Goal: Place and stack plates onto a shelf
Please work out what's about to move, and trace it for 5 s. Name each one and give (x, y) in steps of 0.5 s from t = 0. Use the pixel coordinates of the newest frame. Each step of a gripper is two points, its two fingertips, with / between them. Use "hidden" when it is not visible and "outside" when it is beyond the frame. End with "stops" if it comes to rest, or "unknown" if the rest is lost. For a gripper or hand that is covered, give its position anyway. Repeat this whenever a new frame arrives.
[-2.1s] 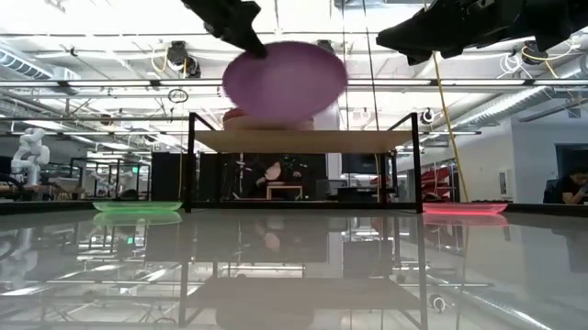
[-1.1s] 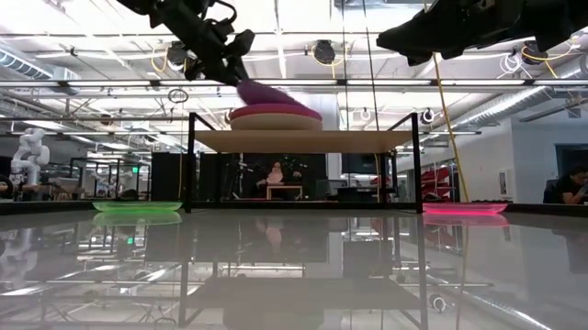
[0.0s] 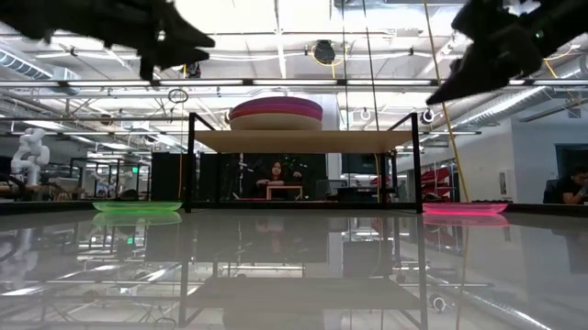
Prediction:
translucent pink plate: (465, 208) (465, 208) (465, 208) (465, 208) (465, 208) (465, 208) (463, 202) (464, 180) (439, 156) (407, 131) (375, 107)
robot's left gripper: (211, 54)/(217, 42) (195, 62)/(198, 49) stops
robot's right gripper: (426, 95)/(425, 95) (443, 148)/(443, 147) (455, 180)/(458, 175) (455, 195)/(460, 187) (456, 203)/(461, 195) (457, 204)/(458, 201) (449, 195)/(449, 195) (443, 153)/(443, 153) (425, 120)/(425, 120) (411, 73)/(411, 73) (363, 67)/(363, 67)

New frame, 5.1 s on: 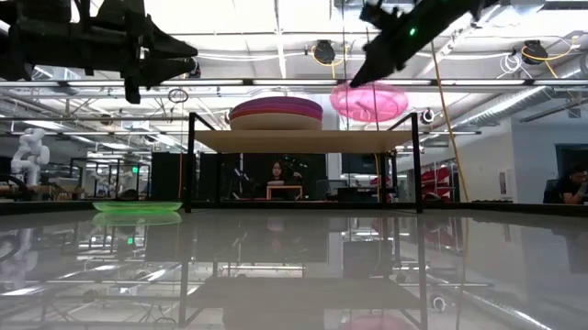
translucent pink plate: (368, 102) (356, 126) (356, 128) (366, 131) stops
translucent green plate: (138, 207) (138, 207) (138, 207) (138, 207) (138, 207) (138, 207) (138, 207) (138, 207) (136, 207) (116, 202) (135, 155)
robot's left gripper: (195, 66)/(198, 52) (195, 66)/(198, 52) (195, 66)/(198, 53) (195, 68)/(199, 56) (196, 72)/(199, 60) (192, 100)/(197, 94) (133, 157)/(142, 158) (121, 187)/(128, 194) (123, 208)/(130, 216) (129, 213)/(130, 213) (150, 152)/(150, 152)
robot's right gripper: (356, 80)/(356, 80) (345, 130)/(345, 130) (336, 120)/(336, 120) (345, 129)/(345, 128) (337, 102)/(341, 97) (357, 32)/(359, 33) (386, 22)/(384, 26) (388, 32)/(385, 34) (388, 32)/(385, 35) stops

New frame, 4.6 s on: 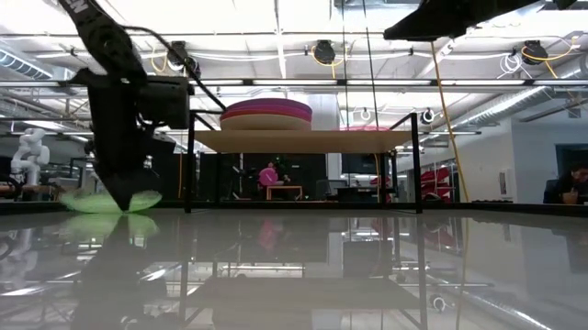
translucent green plate: (111, 201) (141, 144) (209, 69) (300, 30) (343, 65) (367, 93) (363, 119) (363, 130) stops
robot's left gripper: (127, 210)/(127, 210) (157, 134)/(158, 134) (212, 49)/(212, 49) (294, 20)/(294, 20) (338, 53)/(338, 53) (357, 89)/(357, 89) (348, 96)/(350, 99) outside outside outside outside
robot's right gripper: (389, 33)/(386, 36) (391, 39)/(388, 41) outside/(406, 3) outside outside outside outside outside outside/(448, 8) outside outside/(586, 202)

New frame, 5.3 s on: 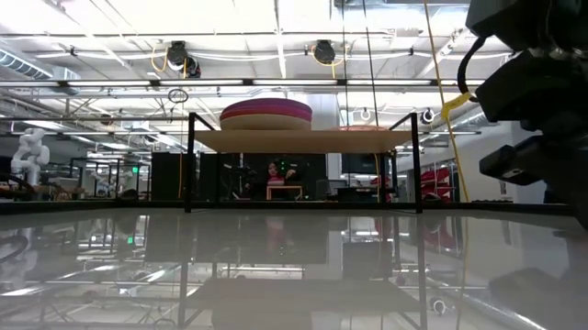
translucent pink plate: hidden hidden hidden (360, 95) (355, 121) (355, 129) stops
robot's left gripper: outside outside outside outside outside outside outside (164, 89)/(160, 81) outside outside outside
robot's right gripper: outside (578, 202)/(577, 202) (395, 88)/(395, 88) (381, 77)/(381, 77) (373, 112)/(373, 112) (374, 109)/(375, 110) (372, 62)/(376, 67) outside/(403, 2) outside/(401, 10) stops

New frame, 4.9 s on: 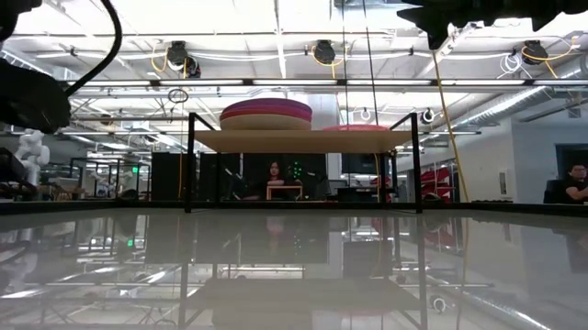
translucent orange plate: hidden hidden (320, 42) (354, 63) (356, 100) (355, 128) stops
robot's left gripper: outside (182, 104)/(182, 104) (281, 24)/(281, 24) (323, 62)/(323, 62) (322, 91)/(324, 90) (315, 79)/(321, 75) outside outside outside (154, 20)/(154, 13) (152, 59)/(152, 52)
robot's right gripper: outside/(397, 11) outside outside outside outside outside outside outside outside/(463, 2) (457, 29)/(450, 39) (444, 66)/(443, 73)

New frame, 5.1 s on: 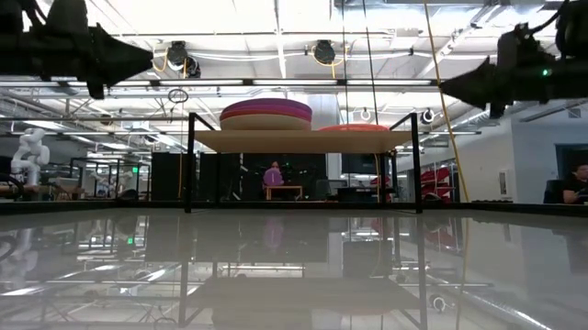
robot's left gripper: (154, 64)/(154, 56) (155, 68)/(155, 67) (155, 92)/(155, 92) (155, 101)/(155, 100) stops
robot's right gripper: (442, 77)/(443, 82) (441, 86)/(441, 86) (441, 101)/(441, 101) (441, 108)/(441, 108) stops

